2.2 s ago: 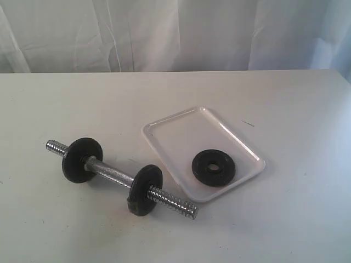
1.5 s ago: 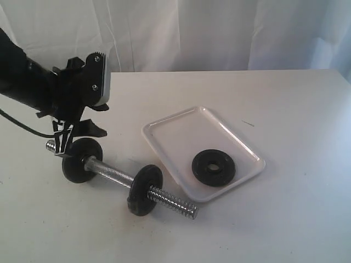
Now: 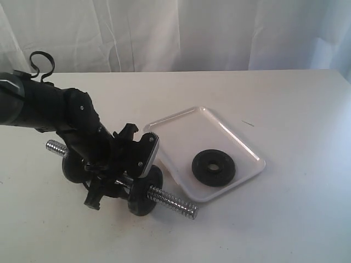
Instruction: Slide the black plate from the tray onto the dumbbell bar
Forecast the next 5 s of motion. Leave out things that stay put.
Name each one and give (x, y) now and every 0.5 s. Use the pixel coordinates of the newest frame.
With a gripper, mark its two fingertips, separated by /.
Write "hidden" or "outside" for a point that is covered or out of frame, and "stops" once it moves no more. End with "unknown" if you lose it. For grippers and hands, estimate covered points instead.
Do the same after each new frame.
dumbbell with chrome bar: (116, 176) (116, 173) (118, 170) (126, 159) (131, 148) (122, 138) (108, 143) (94, 159) stops
robot's left gripper: (139, 170)/(128, 203) (141, 177)/(137, 193) (140, 174)/(138, 190) (149, 155)/(150, 172) (152, 135)/(157, 150) (149, 125)/(156, 139) (126, 127)/(134, 139) (111, 145)/(120, 159) stops
robot's right gripper: outside outside outside outside outside outside outside outside outside (242, 28)/(242, 28) (331, 56)/(331, 56)

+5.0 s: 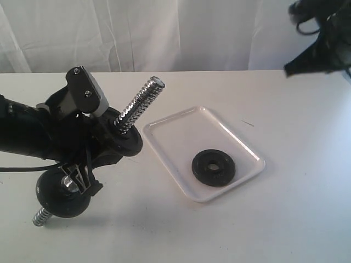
black weight plate: (213, 168) (213, 168) (213, 168) (213, 168) (213, 168) (213, 168) (213, 168) (214, 169) (220, 164) (230, 130) (215, 86)
robot's right gripper: (322, 70)/(322, 70) (212, 124)/(219, 120) (194, 173)/(226, 151) (193, 174)/(224, 151) (189, 181)/(218, 155) (198, 189)/(225, 161) (198, 188)/(225, 159) (198, 186)/(224, 161) (209, 186)/(238, 163) (208, 139)/(240, 135) (196, 84)/(223, 96)

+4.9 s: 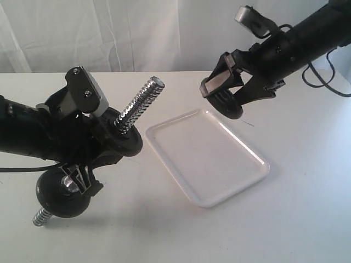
dumbbell with chrome bar: (94, 159) (94, 159) (94, 159) (93, 159) (93, 158) (92, 156) (91, 156) (91, 154) stops
black weight plate: (222, 99) (196, 72) (169, 73) (164, 76) (160, 76) (157, 73) (153, 76) (147, 79) (142, 80) (141, 82) (140, 83)
robot's left gripper: (108, 145)/(118, 159) (108, 145)/(118, 160) (108, 145)/(118, 160) (108, 145)/(118, 160) (108, 144)/(118, 158) (107, 143)/(117, 156) (107, 142)/(117, 155) (108, 135)/(119, 148) stops
robot's right gripper: (201, 96)/(229, 105) (183, 53)/(209, 73) (147, 63)/(179, 79) (143, 66)/(176, 82) (132, 73)/(166, 87) (128, 67)/(163, 83) (125, 71)/(159, 85) (124, 73)/(154, 78) (116, 80)/(147, 81) stops

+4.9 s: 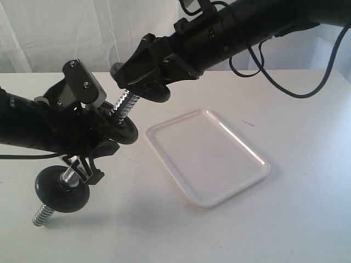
dumbbell with chrome bar: (91, 152) (91, 152) (91, 153) (92, 149) (91, 149) (90, 149) (90, 186) (95, 178) (111, 176) (115, 175) (119, 174)
black weight plate: (140, 83) (139, 86) (139, 88) (123, 105) (118, 108) (118, 107) (119, 145) (109, 136) (97, 142) (96, 142) (100, 141)
robot's left gripper: (108, 134)/(118, 147) (108, 134)/(118, 147) (108, 135)/(118, 147) (107, 129)/(119, 140) (103, 123)/(117, 132) (104, 123)/(120, 129) (109, 171)/(124, 174) (101, 156)/(117, 152) (105, 167)/(116, 153) (108, 169)/(119, 155) (110, 168)/(122, 150)
robot's right gripper: (115, 81)/(147, 82) (115, 81)/(147, 83) (113, 81)/(146, 81) (141, 30)/(171, 23) (156, 49)/(179, 36) (174, 51)/(185, 47) (181, 57)/(193, 54) stops

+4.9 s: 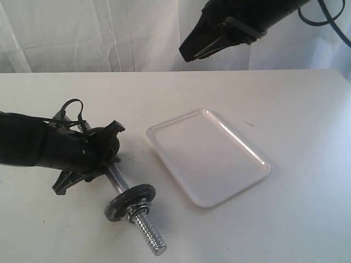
dumbbell with chrome bar: (116, 176) (131, 167) (145, 159) (153, 153) stops
black weight plate: (97, 142) (112, 135) (127, 128) (134, 123) (131, 124) stops
white plastic tray: (207, 157) (210, 156) (213, 155) stops
robot's left gripper: (109, 169)/(120, 154) (117, 161)/(131, 139) (123, 151)/(124, 149) (121, 152)/(122, 150) (104, 124)/(105, 123) (82, 96)/(84, 96) (12, 89)/(15, 90) (11, 113)/(13, 114) (10, 112)/(13, 113) stops
robot's right gripper: (181, 57)/(194, 55) (181, 57)/(194, 55) (182, 57)/(195, 55) (182, 58)/(195, 55) (197, 62)/(197, 62) (198, 59)/(198, 59) (227, 124)/(227, 124) (286, 114)/(286, 114) (328, 100)/(328, 100) outside outside

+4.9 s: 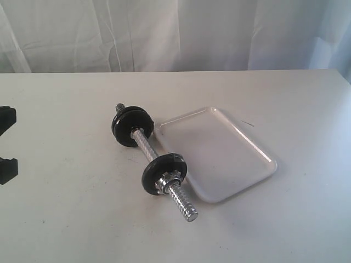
robot's left gripper: (8, 110)/(11, 111) (8, 110)/(11, 111) (8, 110)/(11, 111) (5, 108)/(7, 109) (14, 174)/(16, 174) outside outside outside stops

